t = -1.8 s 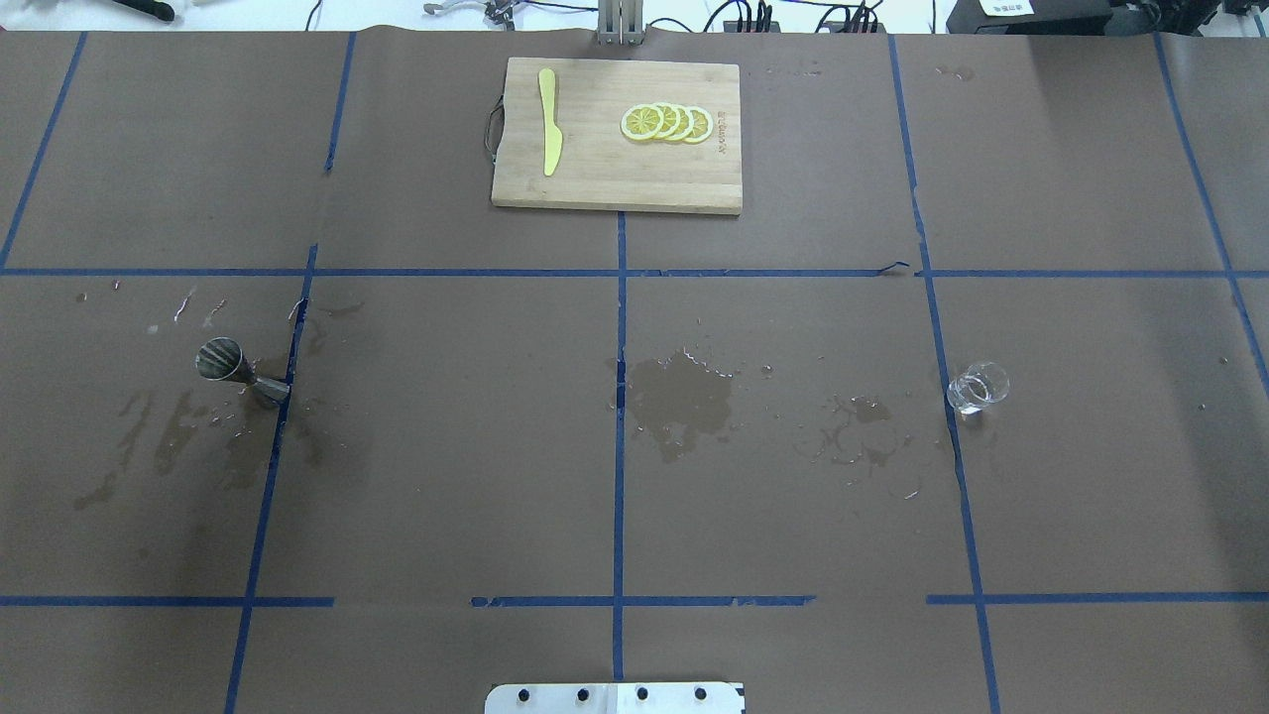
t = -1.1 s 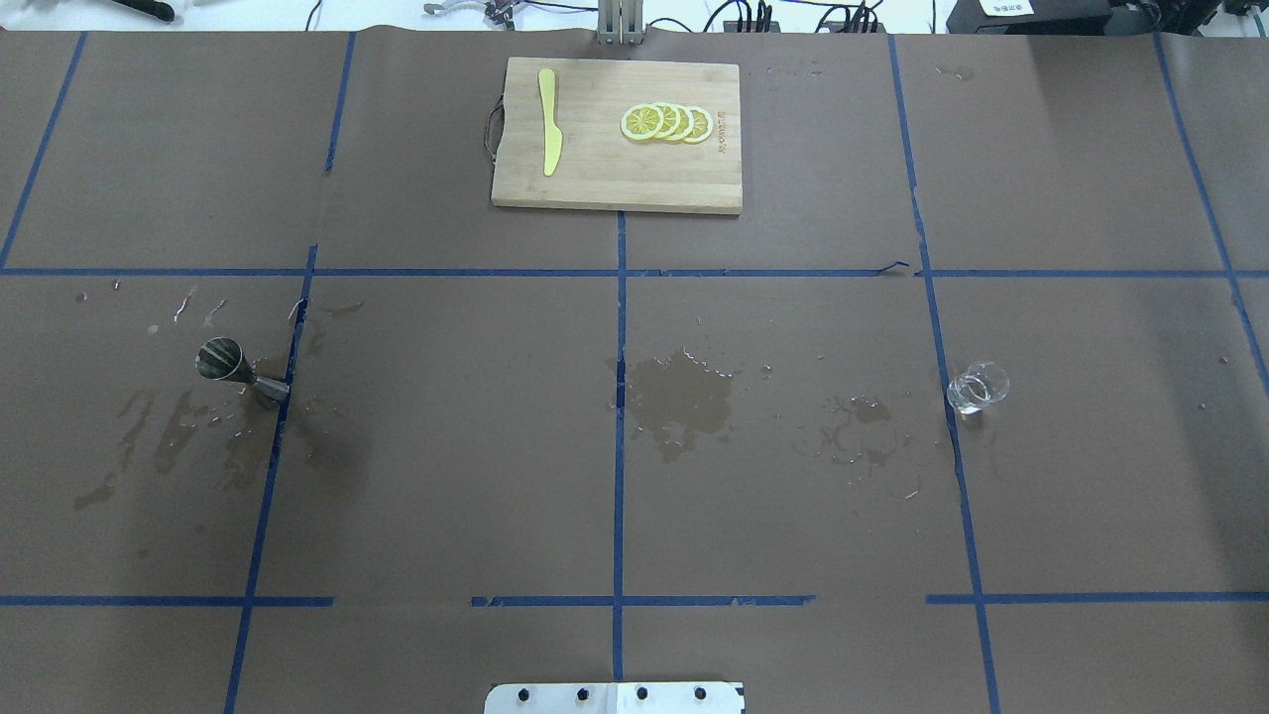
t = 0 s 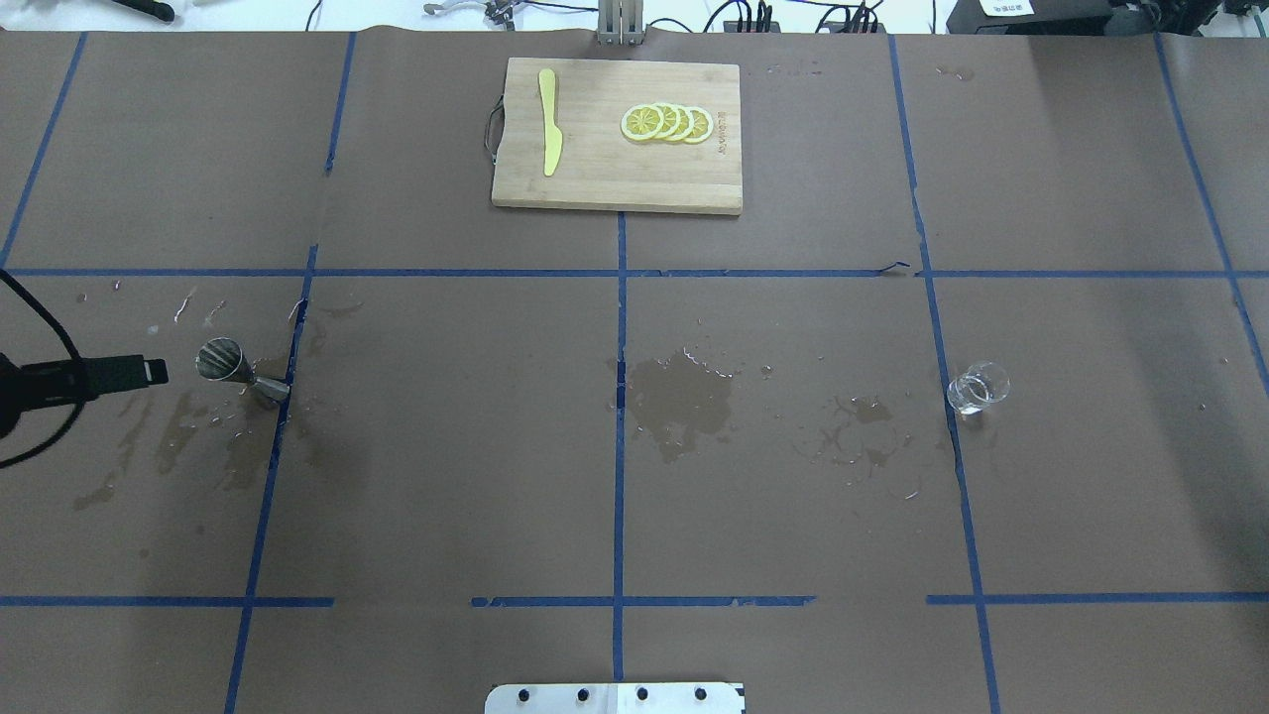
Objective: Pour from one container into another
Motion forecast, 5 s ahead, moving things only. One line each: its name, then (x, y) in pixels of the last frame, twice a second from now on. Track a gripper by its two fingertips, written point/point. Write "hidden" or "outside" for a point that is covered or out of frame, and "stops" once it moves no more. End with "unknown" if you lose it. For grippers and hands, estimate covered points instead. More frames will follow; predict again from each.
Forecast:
steel jigger: (242, 371) (242, 371) (242, 371) (242, 371) (242, 371) (242, 371) (242, 371) (242, 373) (235, 376) (287, 358) (352, 334)
robot's left gripper: (80, 381)/(159, 369) (138, 427)/(223, 414) (187, 398)/(271, 382) (201, 377)/(280, 359) (210, 371)/(285, 351) (209, 369)/(278, 351) (215, 367)/(274, 351) (227, 363)/(264, 354) (235, 366)/(263, 359) (253, 353)/(270, 347) (328, 320)/(347, 317)

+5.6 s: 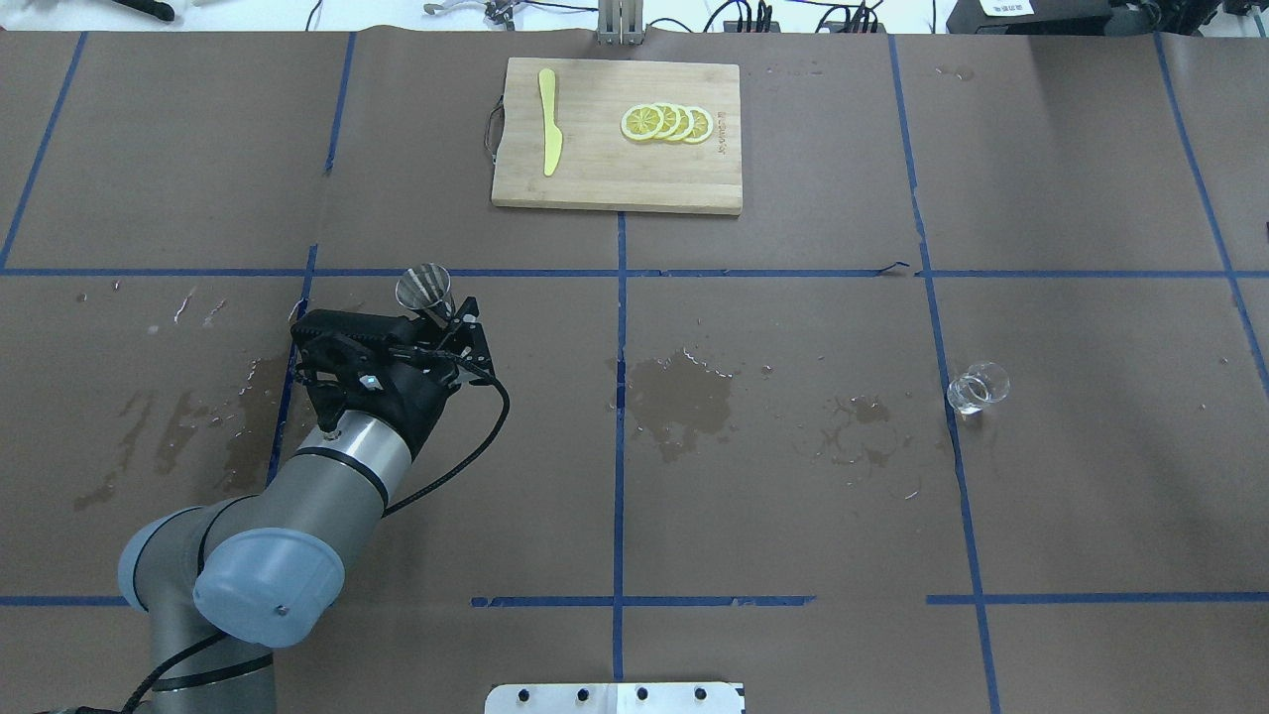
steel jigger: (436, 303) (460, 308) (476, 306) (482, 303) stops
robot's left gripper: (456, 298)/(475, 300) (488, 304)/(505, 310) (502, 303)/(518, 310) stops
robot's right gripper: (1265, 237)/outside (1063, 287)/(1147, 299) (956, 352)/(1040, 359) (976, 392)/(1055, 389) (961, 389)/(1038, 385) (954, 390)/(1030, 386) (933, 391)/(1007, 387) (938, 391)/(1012, 387) (934, 393)/(1008, 389) stops

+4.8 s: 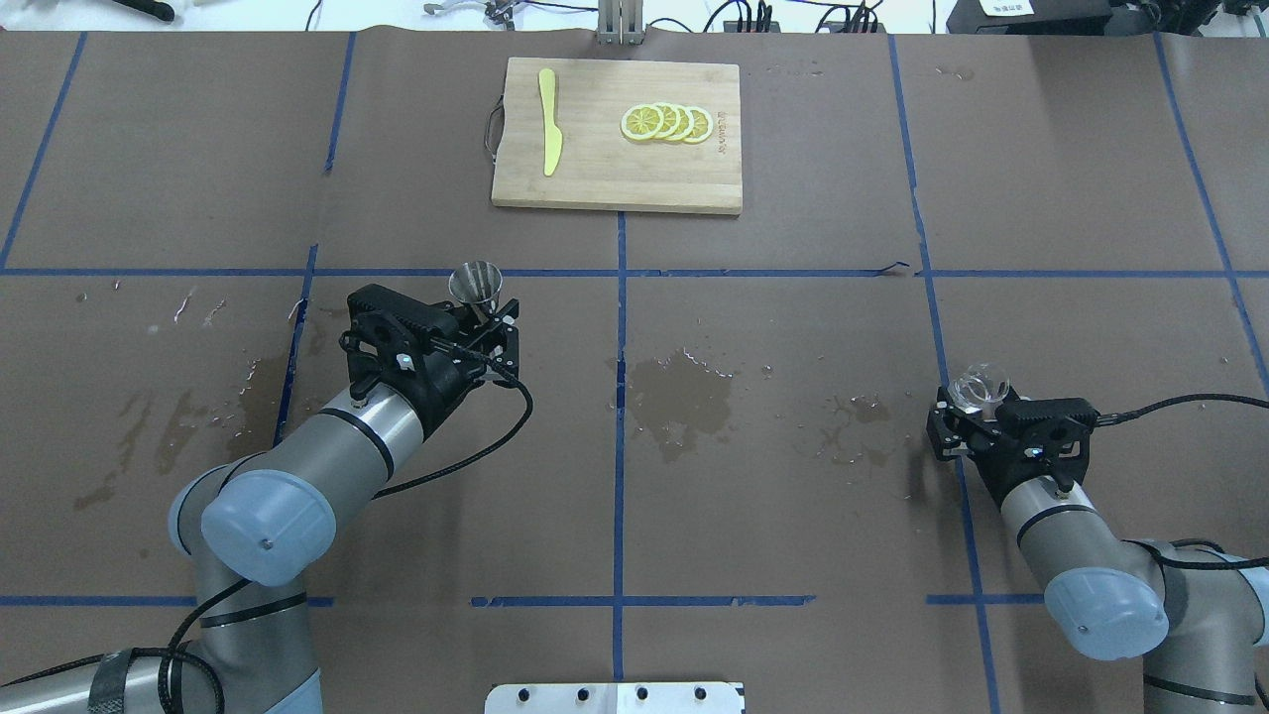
steel jigger: (482, 298) (482, 296) (482, 296) (489, 300) (508, 310) (546, 331) (576, 347) (601, 357) (631, 355) (645, 353) (648, 353)
small clear glass cup: (978, 389) (978, 389) (977, 384) (969, 362) (935, 339) (842, 317) (769, 300) (748, 281) (740, 258) hidden hidden
robot's left gripper: (502, 296)/(518, 302) (502, 294)/(518, 300) (503, 293)/(520, 300) (505, 293)/(521, 299) (527, 315)/(543, 322) (563, 333)/(577, 343) (591, 356)/(604, 367) (611, 365)/(624, 376) (640, 364)/(653, 376) (654, 361)/(667, 373) (658, 361)/(671, 373)
robot's right gripper: (940, 390)/(1000, 386) (942, 389)/(995, 386) (946, 385)/(986, 383) (944, 365)/(983, 363) (907, 344)/(948, 336) (805, 327)/(844, 306) (743, 323)/(778, 293) (736, 305)/(771, 271) (733, 278)/(767, 240) (710, 283)/(741, 244) (695, 290)/(724, 252)

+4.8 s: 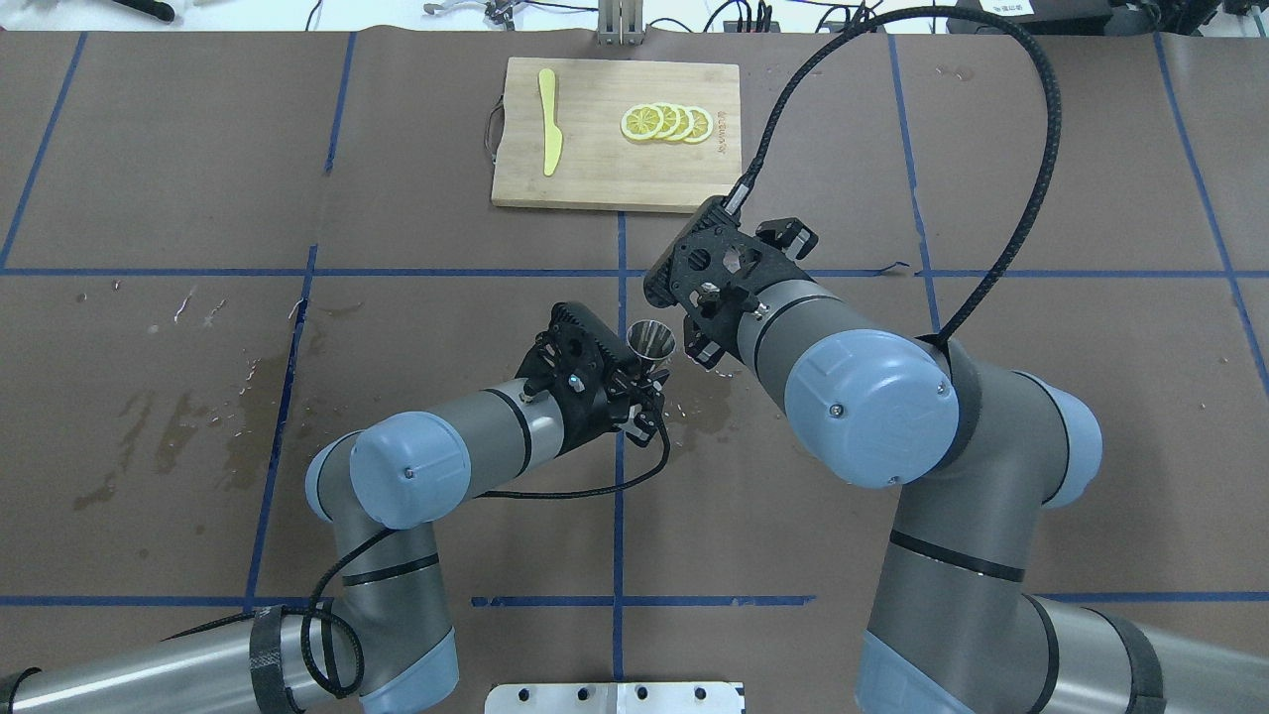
small clear glass cup: hidden hidden (706, 276) (693, 285) (680, 289) (673, 289) (670, 289) stops
robot's right gripper: (702, 286)/(733, 247) (687, 297)/(716, 258) (684, 302)/(709, 261) (684, 309)/(706, 267) (682, 309)/(701, 266) (674, 300)/(689, 256) (677, 299)/(690, 254) (683, 301)/(695, 256) stops

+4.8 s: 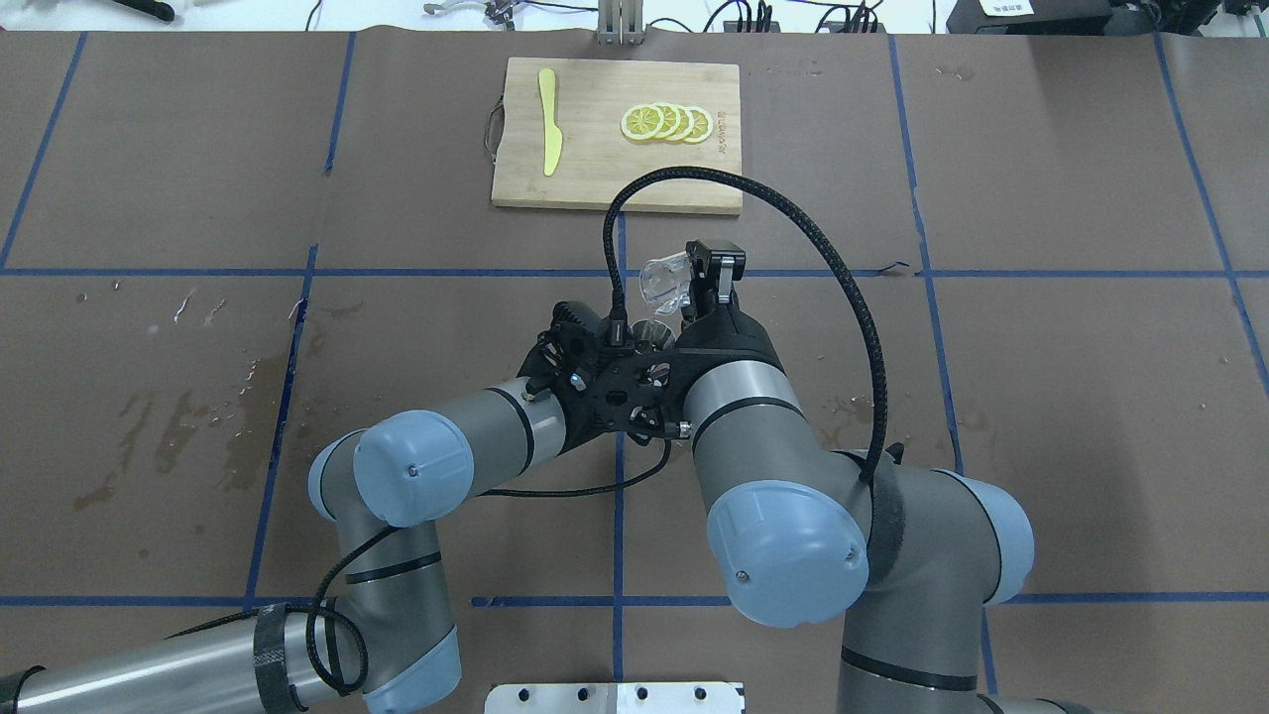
steel jigger: (648, 353) (650, 351) (650, 348) (650, 344) (649, 339) (644, 333) (636, 321) (582, 277) (470, 252) (337, 251) (217, 249)
small clear glass cup: (666, 282) (664, 282) (670, 283) (677, 285) (687, 281) (701, 265) (743, 227) (843, 208) (928, 228) (991, 253) (1027, 267)
robot's left gripper: (657, 360)/(670, 372) (660, 360)/(672, 372) (660, 360)/(672, 372) (658, 356)/(671, 368) (656, 348)/(668, 360) (656, 344)/(668, 356) (650, 333)/(663, 345) (606, 288)/(620, 298) (495, 255)/(510, 263) (360, 263)/(377, 267) (242, 249)/(259, 249)
robot's right gripper: (687, 293)/(694, 248) (687, 292)/(691, 247) (687, 293)/(691, 248) (686, 294)/(693, 248) (694, 298)/(711, 253) (692, 286)/(721, 244) (727, 243)/(772, 211) (816, 224)/(866, 204) (894, 233)/(943, 226) (957, 268)/(1001, 276) (985, 274)/(1029, 282)

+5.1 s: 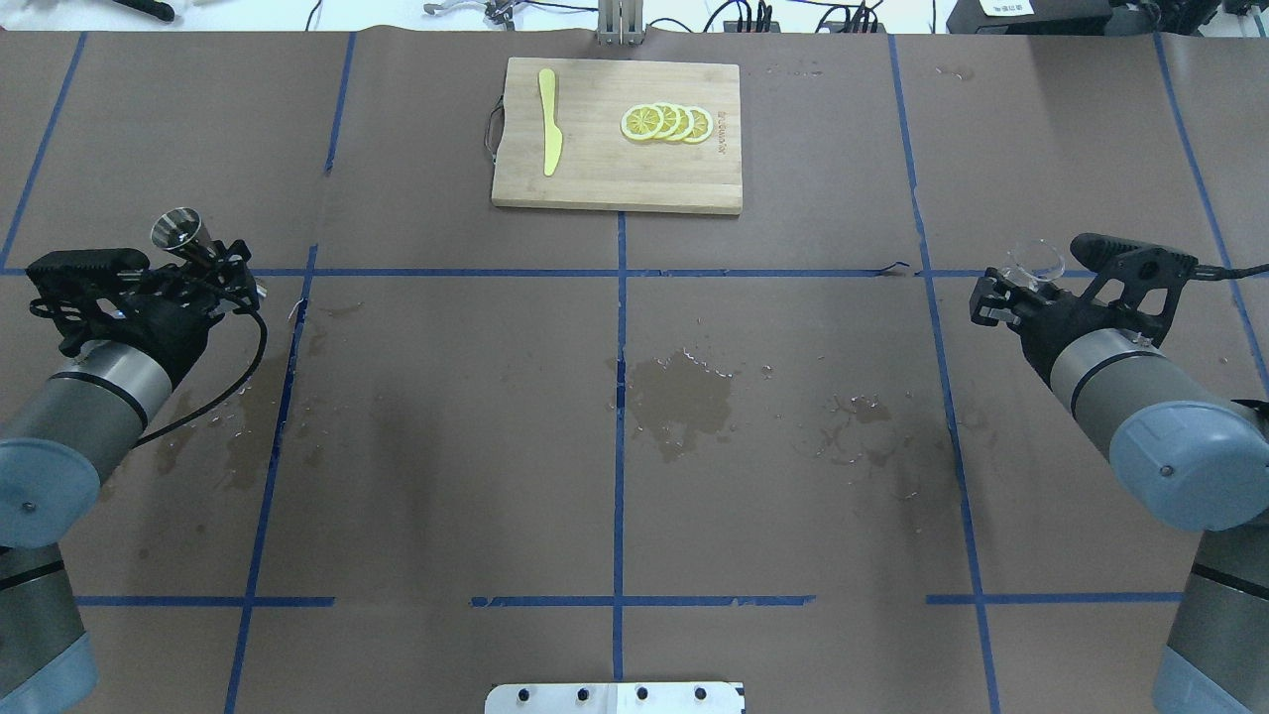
steel jigger: (200, 246) (190, 274) (210, 326) (224, 347) (230, 357) (228, 361) (227, 364) stops
small clear glass cup: (1029, 268) (1036, 270) (1031, 274) (1028, 281) (1027, 302) (1040, 320) (1043, 330) (1043, 338) stops
robot's left gripper: (229, 246)/(247, 246) (216, 268)/(233, 267) (228, 311)/(246, 310) (243, 334)/(260, 333) (248, 342)/(265, 341) (245, 346)/(261, 346) (241, 349)/(257, 348) (236, 350)/(260, 350) (229, 354)/(273, 352) (216, 377)/(290, 376) (186, 403)/(261, 409)
robot's right gripper: (988, 275)/(1032, 283) (993, 277)/(1037, 284) (989, 281)/(1032, 288) (985, 287)/(1028, 294) (990, 309)/(1033, 314) (1005, 325)/(1047, 328) (1002, 329)/(1044, 332) stops

